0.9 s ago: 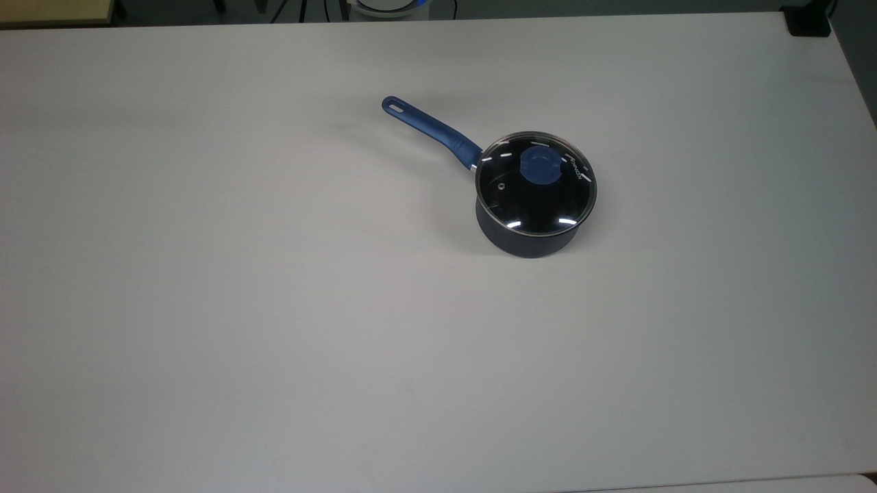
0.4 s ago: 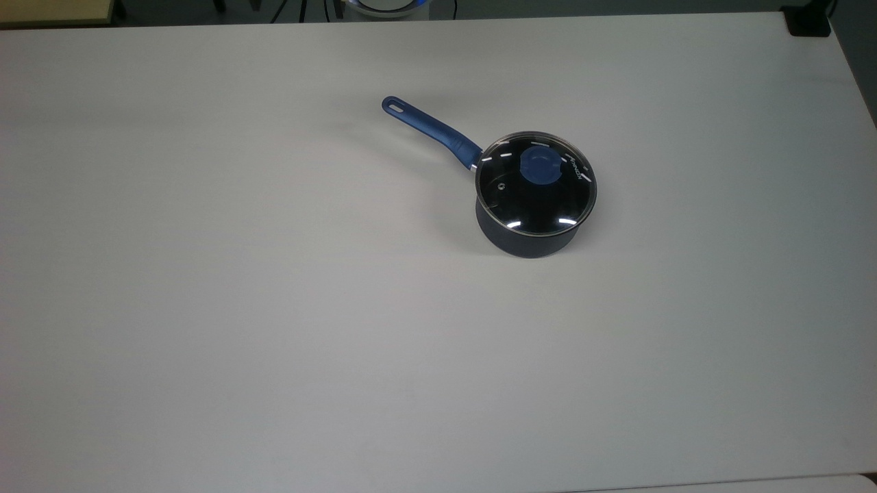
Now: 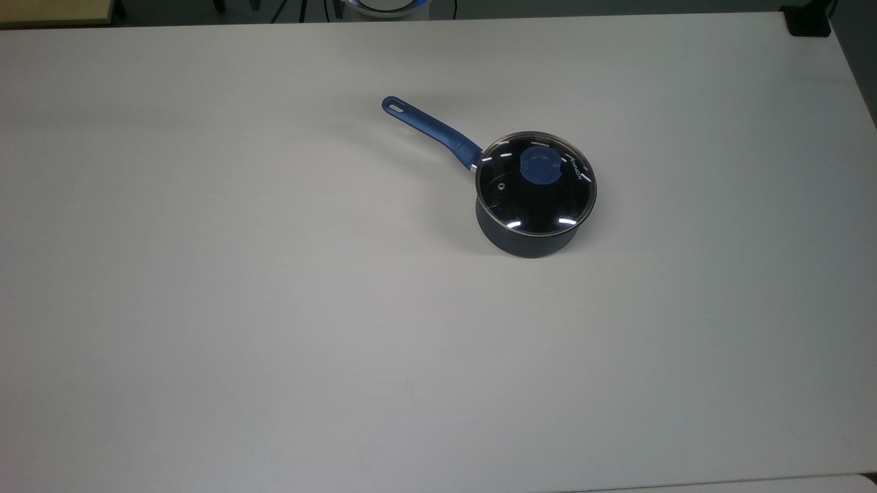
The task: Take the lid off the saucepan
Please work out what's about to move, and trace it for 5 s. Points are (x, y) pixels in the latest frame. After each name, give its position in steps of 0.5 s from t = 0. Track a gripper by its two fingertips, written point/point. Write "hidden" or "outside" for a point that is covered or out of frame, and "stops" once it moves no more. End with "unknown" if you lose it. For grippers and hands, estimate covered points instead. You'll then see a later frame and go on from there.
gripper: (261, 5)/(337, 12) (261, 6)/(337, 13) (266, 11)/(341, 18) (297, 56)/(372, 60) (391, 96)/(464, 94) (492, 138)/(561, 131) (524, 173)/(587, 165) (527, 176)/(576, 170) (521, 177)/(569, 170) (512, 173)/(573, 164) (515, 167)/(567, 159)

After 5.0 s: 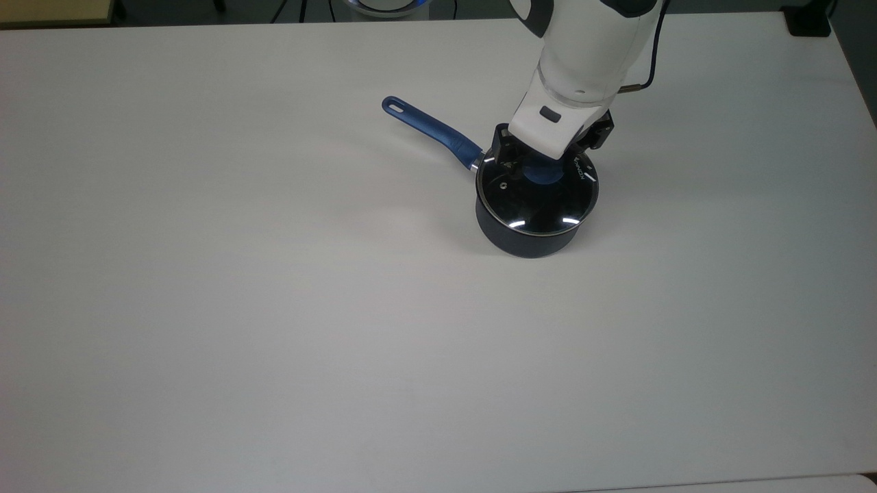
glass lid with blue knob: (539, 182) (537, 182) (538, 182) (539, 171) (511, 143) (409, 149) (344, 195) (344, 228) (319, 238) (277, 251) (258, 258)
gripper: (515, 167)/(567, 159) (518, 168)/(564, 161) (521, 167)/(563, 162) (528, 163)/(570, 157) (493, 113)/(541, 110) (410, 119)/(456, 117) (314, 169)/(358, 171) (320, 204)/(362, 206) (302, 216)/(342, 219) (251, 222)/(291, 229) (234, 235)/(273, 242)

